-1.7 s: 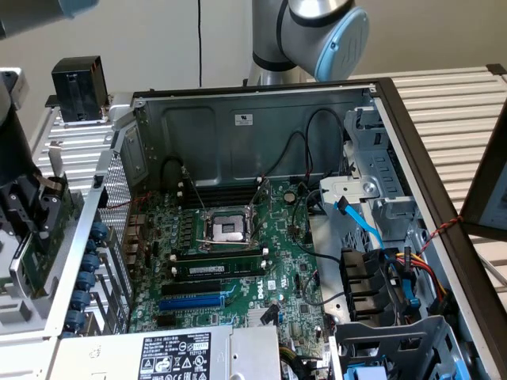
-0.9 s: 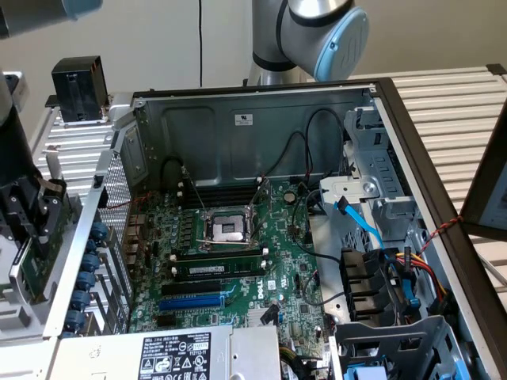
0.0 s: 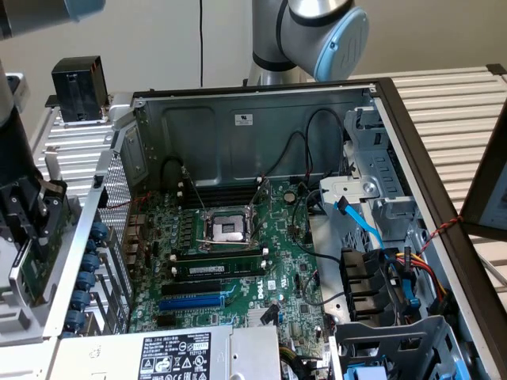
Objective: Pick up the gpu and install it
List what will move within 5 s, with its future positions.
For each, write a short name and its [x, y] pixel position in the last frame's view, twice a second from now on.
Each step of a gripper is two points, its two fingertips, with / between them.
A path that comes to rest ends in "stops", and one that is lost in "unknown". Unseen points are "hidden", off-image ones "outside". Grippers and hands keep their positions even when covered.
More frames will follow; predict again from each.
graphics card with black fan: [40, 245] [39, 243] [38, 240] stops

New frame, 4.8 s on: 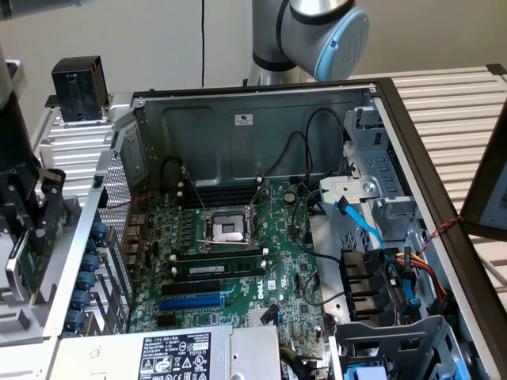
graphics card with black fan: [37, 237] [38, 238] [39, 240] [42, 244] [44, 247] stops

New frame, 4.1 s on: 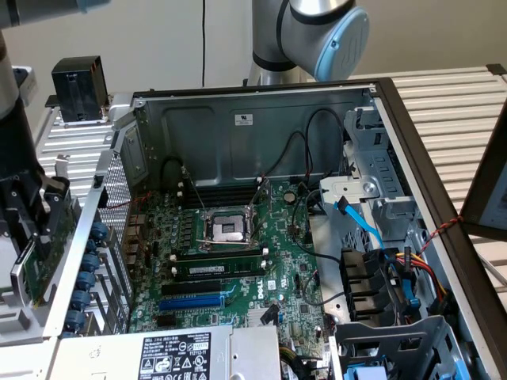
graphics card with black fan: [45, 247] [46, 247] [46, 248] [47, 248] [46, 248] [45, 247] [44, 246] [37, 232] [33, 217] [34, 200] [35, 184]
black two-finger gripper: [28, 258]/[44, 258] [28, 259]/[45, 259] [28, 260]/[45, 260] [29, 260]/[45, 260] [27, 261]/[44, 261] [26, 261]/[42, 261] [25, 260]/[41, 260] [16, 245]/[33, 245] [11, 229]/[29, 229] [12, 213]/[30, 213] [13, 197]/[32, 197]

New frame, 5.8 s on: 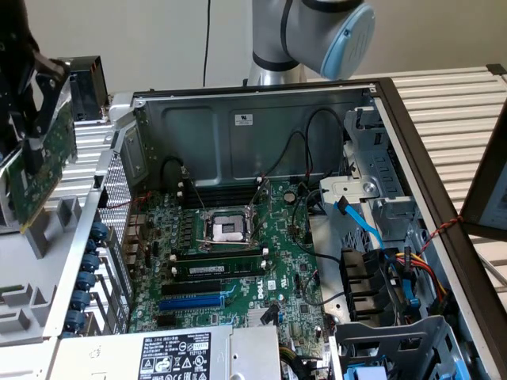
graphics card with black fan: [37, 157] [44, 140] [50, 123] [63, 110] [76, 97] [92, 94] [112, 92] [133, 90] [150, 89] [168, 88] [185, 87]
black two-finger gripper: [14, 172]/[34, 172] [21, 153]/[42, 153] [29, 135]/[49, 135] [42, 119]/[63, 118] [55, 103]/[78, 102] [72, 101]/[95, 100] [92, 99]/[115, 98] [114, 97]/[137, 96] [132, 96]/[156, 95] [151, 95]/[174, 94] [169, 94]/[192, 94]

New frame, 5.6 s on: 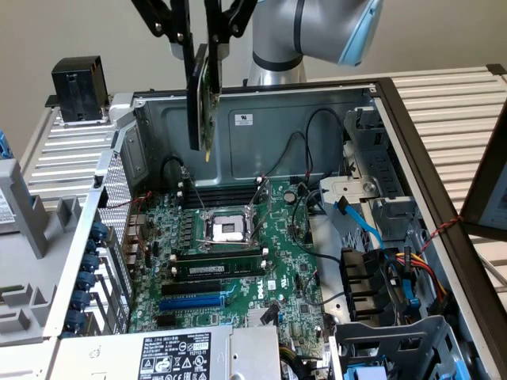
black two-finger gripper: [191, 93]/[215, 93] [198, 91]/[222, 90] [198, 91]/[222, 90] [198, 91]/[222, 90] [198, 89]/[222, 88] [198, 85]/[222, 84] [198, 87]/[222, 84] [198, 93]/[221, 88] [197, 97]/[220, 91] [197, 102]/[219, 95] [196, 107]/[218, 98]

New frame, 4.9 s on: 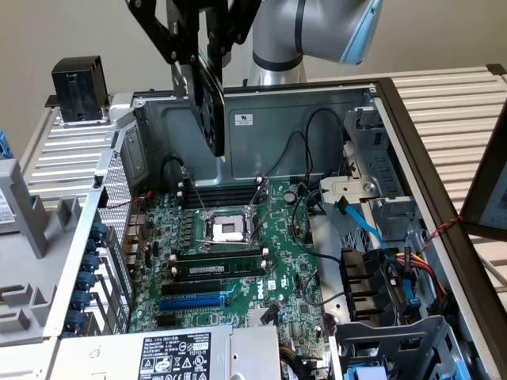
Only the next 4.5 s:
graphics card with black fan: [203, 90] [200, 92] [197, 93] [193, 95] [190, 97] [187, 99] [185, 100] [185, 102] [184, 104] [182, 107]
black two-finger gripper: [196, 106]/[218, 97] [196, 109]/[217, 99] [195, 112]/[216, 101] [194, 113]/[214, 101] [194, 114]/[212, 102] [194, 116]/[211, 103] [195, 117]/[211, 105] [198, 118]/[213, 105] stops

